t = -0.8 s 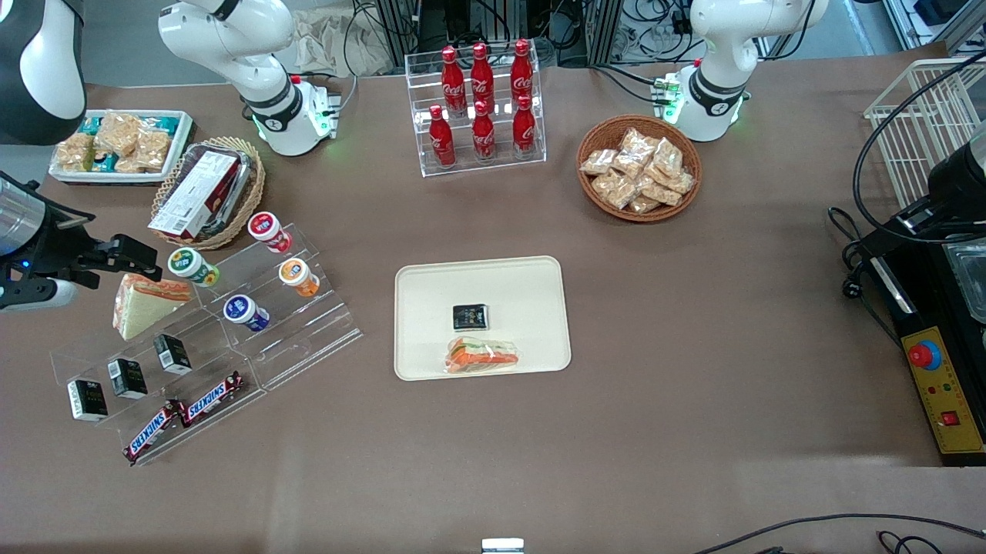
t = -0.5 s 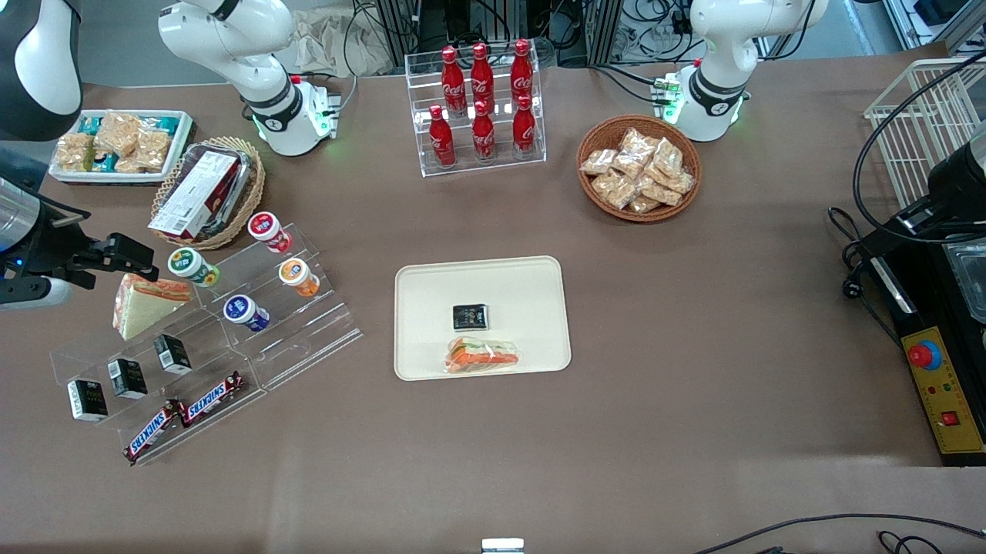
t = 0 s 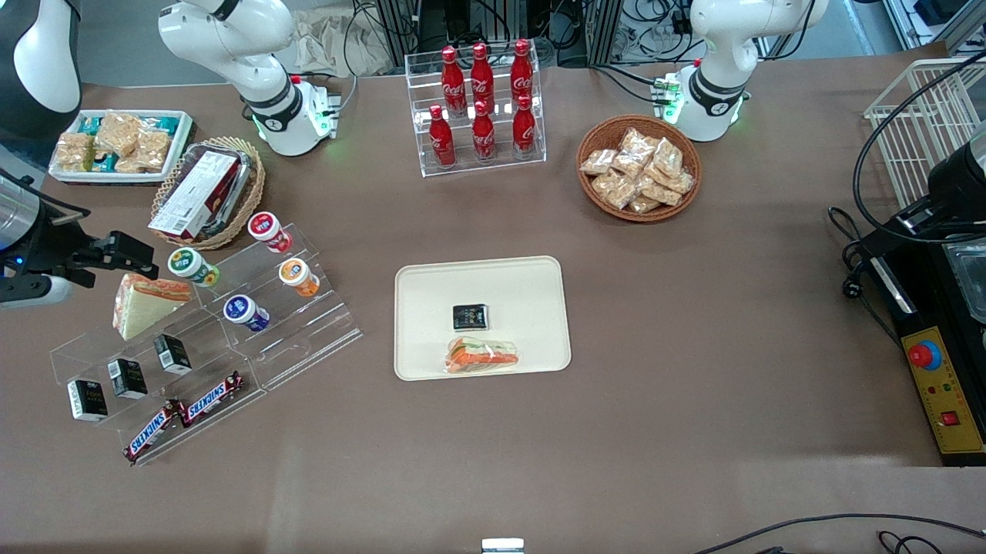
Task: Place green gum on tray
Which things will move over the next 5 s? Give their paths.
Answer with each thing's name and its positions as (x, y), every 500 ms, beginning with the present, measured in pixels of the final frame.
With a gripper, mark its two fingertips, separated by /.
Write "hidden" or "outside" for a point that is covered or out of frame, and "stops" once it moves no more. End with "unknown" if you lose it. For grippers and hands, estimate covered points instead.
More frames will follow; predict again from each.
green gum bottle: (193, 266) (193, 266) (193, 266) (193, 266) (193, 266) (193, 266) (193, 266) (193, 266) (193, 266) (199, 265) (213, 262)
gripper: (98, 281)/(156, 274) (109, 267)/(166, 254) (130, 258)/(184, 241) (142, 254)/(192, 236) (148, 263)/(195, 244) (157, 266)/(203, 247) (163, 277)/(208, 258) (173, 277)/(215, 258) (173, 277)/(215, 256) (180, 275)/(207, 261) (180, 275)/(206, 261)

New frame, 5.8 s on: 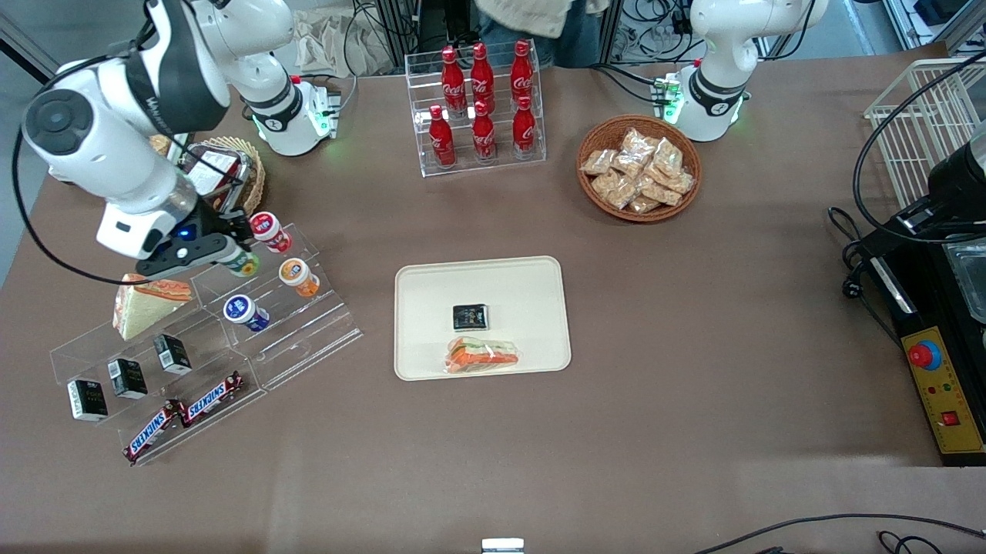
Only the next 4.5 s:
green gum bottle: (236, 257) (320, 254) hidden hidden (413, 283) stops
gripper: (217, 260)/(247, 248) (302, 249)/(331, 243) (368, 259)/(394, 256) (394, 271)/(419, 270) (401, 283)/(426, 282) (402, 288)/(426, 287) (392, 290)/(430, 289) (391, 294)/(430, 292) (338, 291)/(385, 285) (208, 282)/(262, 278)

